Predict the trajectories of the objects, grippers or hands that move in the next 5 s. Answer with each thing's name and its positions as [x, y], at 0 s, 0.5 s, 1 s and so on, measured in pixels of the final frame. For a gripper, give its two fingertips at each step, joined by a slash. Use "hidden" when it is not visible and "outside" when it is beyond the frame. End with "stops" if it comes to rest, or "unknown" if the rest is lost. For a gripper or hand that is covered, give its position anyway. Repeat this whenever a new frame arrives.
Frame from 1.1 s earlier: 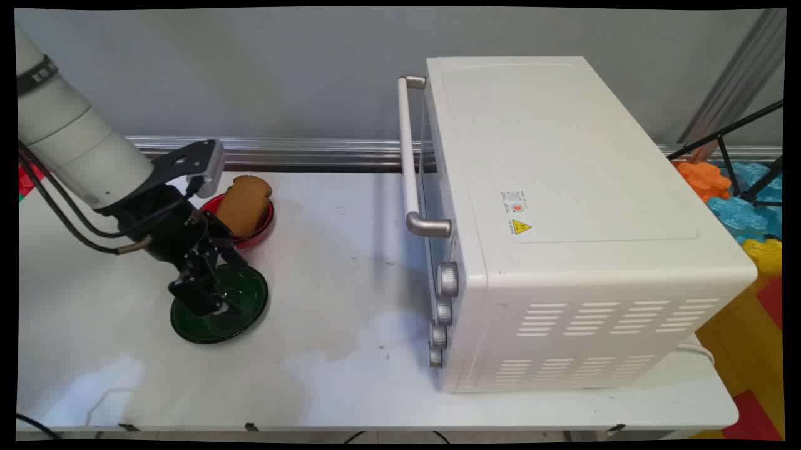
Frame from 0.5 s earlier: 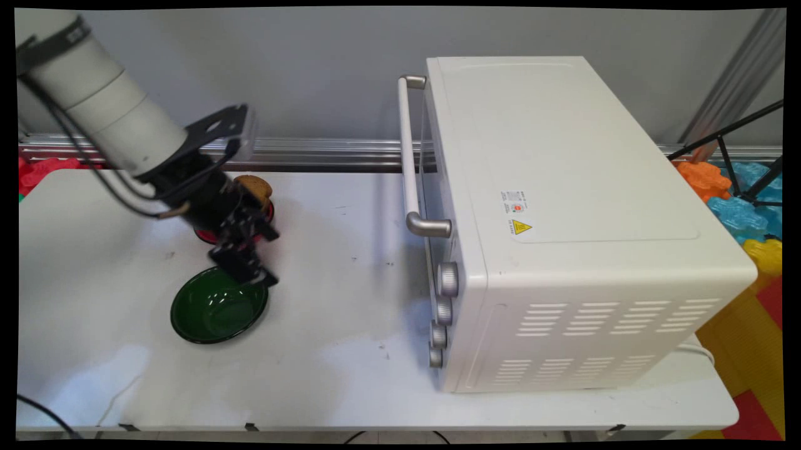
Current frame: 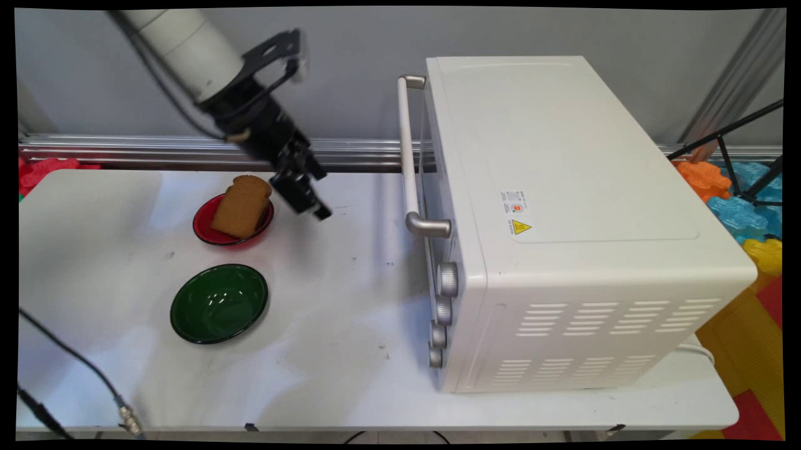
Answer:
black robot gripper: [325, 215]/[322, 175] [353, 162]/[347, 127] [365, 126]/[363, 91] [377, 120]/[377, 90] [389, 119]/[391, 95] [400, 121]/[401, 101] [409, 126]/[407, 108] [417, 131]/[413, 115] [422, 135]/[417, 122] [423, 138]/[420, 127] [420, 141]/[417, 131]

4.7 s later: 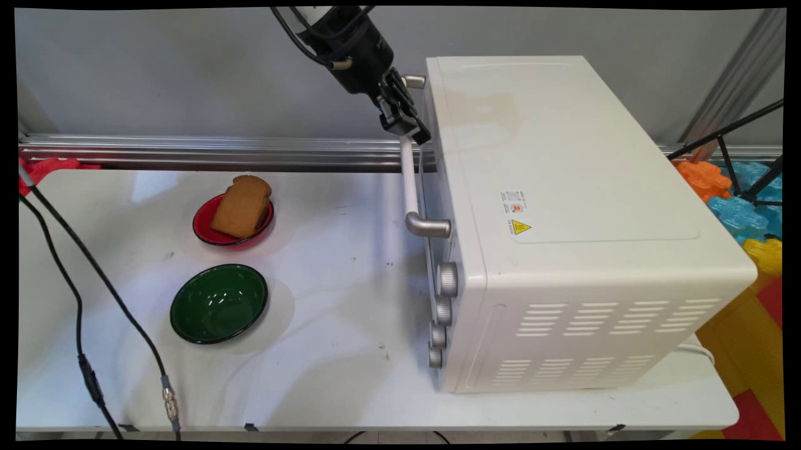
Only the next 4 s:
white oven door with handle: [428, 199] [425, 199] [413, 200] [402, 202] [392, 204] [383, 208] [375, 212] [367, 217] [360, 222]
black robot gripper: [423, 139]/[421, 129] [417, 143]/[415, 133] [397, 150]/[395, 141] [378, 160]/[377, 150] [363, 172]/[363, 162] [351, 179]/[351, 168] [339, 185]/[340, 175] [327, 193]/[329, 183] [318, 201]/[319, 191]

